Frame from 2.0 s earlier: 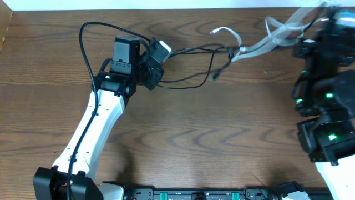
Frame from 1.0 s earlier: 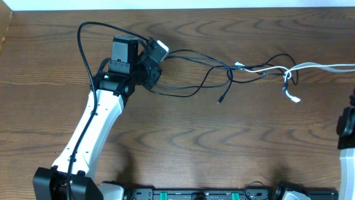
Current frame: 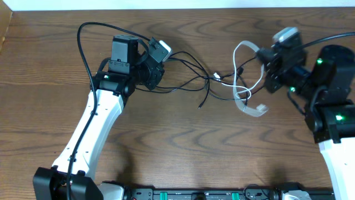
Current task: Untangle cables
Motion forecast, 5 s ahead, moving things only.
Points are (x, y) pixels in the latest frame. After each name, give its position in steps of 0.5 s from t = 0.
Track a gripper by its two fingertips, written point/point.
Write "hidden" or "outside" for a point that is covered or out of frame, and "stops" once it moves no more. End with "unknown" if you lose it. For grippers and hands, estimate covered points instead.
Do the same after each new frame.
black cable bundle: (194, 79) (195, 79) (196, 79) (196, 79) (196, 79) (196, 79) (196, 81) (195, 82) (192, 83) (190, 84) (187, 86)
white cable: (244, 82) (229, 102) (230, 104) (230, 104) (230, 104) (230, 104) (229, 103) (225, 103) (224, 104) (222, 105) (217, 104)
robot's right gripper: (257, 54)/(257, 54) (221, 112)/(240, 95) (236, 106)/(252, 102) (232, 97)/(238, 96) (227, 97)/(237, 94) (227, 97)/(237, 93) (227, 102)/(236, 99) (230, 102)/(230, 102) (235, 90)/(235, 90) (269, 83)/(270, 83) (227, 104)/(253, 99)

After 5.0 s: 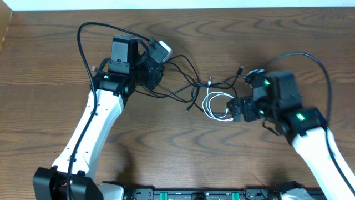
black cable bundle: (187, 86) (187, 86) (186, 87) (186, 87) (186, 87) (186, 87) (186, 87) (186, 87) (185, 87) (185, 88) (180, 102)
robot's left gripper: (160, 64)/(163, 67) (161, 65)/(162, 66) (148, 54)/(168, 70) stops
robot's right gripper: (227, 104)/(253, 99) (200, 115)/(225, 122) (215, 110)/(230, 129) (212, 114)/(217, 121) (218, 92)/(219, 92) (221, 98)/(235, 121) (221, 106)/(228, 124) (218, 106)/(224, 121) (224, 109)/(225, 109) (221, 111)/(221, 111) (219, 93)/(219, 93)

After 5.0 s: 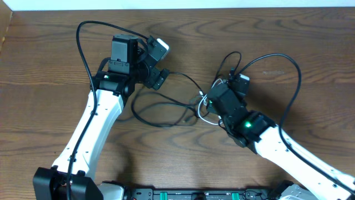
black cable bundle: (180, 102) (180, 106) (183, 107) (185, 108) (185, 108) (185, 108) (185, 108) (185, 108) (183, 109) (187, 112) (192, 114)
white cable: (212, 103) (215, 100) (223, 108) (228, 110) (227, 110) (225, 111) (224, 111) (225, 104) (229, 76) (239, 64) (245, 65)
robot's left gripper: (148, 55)/(167, 70) (149, 57)/(166, 71) (149, 57)/(166, 71) (149, 57)/(166, 72) (149, 57)/(166, 72) (148, 57)/(166, 72) (148, 57)/(166, 72) (148, 57)/(166, 72) (150, 59)/(164, 70) (167, 67)/(172, 72) (196, 75)/(207, 98)
robot's right gripper: (219, 93)/(219, 93) (220, 89)/(220, 89) (229, 74)/(229, 74) (219, 103)/(243, 104) (223, 128)/(251, 118) (220, 129)/(238, 112) (222, 122)/(227, 117) (227, 116)/(227, 116) (234, 74)/(234, 74) (250, 57)/(250, 57) (253, 63)/(253, 63)

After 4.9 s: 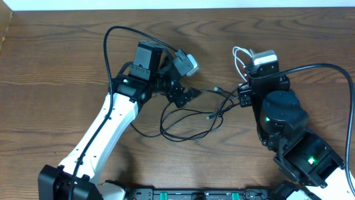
black cable bundle: (192, 114) (194, 115) (191, 114) (187, 111) (192, 96) (195, 91) (197, 92) (198, 90) (194, 92) (192, 94) (192, 94)
white cable: (245, 64) (243, 67) (243, 67) (245, 69) (282, 70) (318, 85) (322, 84) (304, 67) (261, 94) (244, 119) (242, 127)
robot's left gripper: (187, 70)/(202, 93) (221, 93)/(223, 120) (229, 94)/(234, 123) (220, 94)/(221, 95) (183, 76)/(183, 76) (175, 73)/(176, 74) (171, 72)/(171, 72) stops
robot's right gripper: (253, 61)/(253, 61) (252, 63)/(252, 63) (252, 64)/(252, 64) (256, 64)/(256, 64) (324, 66)/(324, 66) outside outside outside (242, 82)/(244, 81) (240, 100)/(247, 97) (268, 114)/(283, 122)

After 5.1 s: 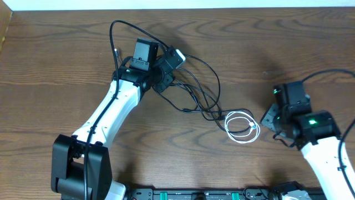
white cable: (242, 127) (242, 127) (242, 127) (242, 127) (242, 127) (242, 127) (245, 115) (258, 87) (244, 101) (235, 111) (233, 112)
robot's right gripper: (266, 117)/(280, 126) (251, 130)/(254, 136) (250, 136)/(255, 144) (253, 135)/(259, 144) (251, 136)/(257, 144) (253, 140)/(253, 140) (247, 101)/(247, 101) (287, 52)/(287, 52) outside (313, 66)/(335, 74) (244, 110)/(266, 106)

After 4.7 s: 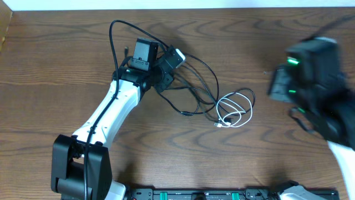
white cable: (234, 111) (232, 112) (231, 113) (229, 113) (227, 112) (227, 112) (227, 112) (227, 111) (229, 103) (240, 86) (252, 91)
robot's right gripper: (274, 75)/(298, 80) (238, 119)/(258, 112) (227, 119)/(246, 108) (235, 117)/(236, 116) (233, 117)/(237, 115) (227, 112)/(237, 106) (228, 110)/(235, 106) (229, 106)/(230, 105) (232, 108)/(232, 108) (249, 70)/(249, 70) (286, 55)/(286, 55)

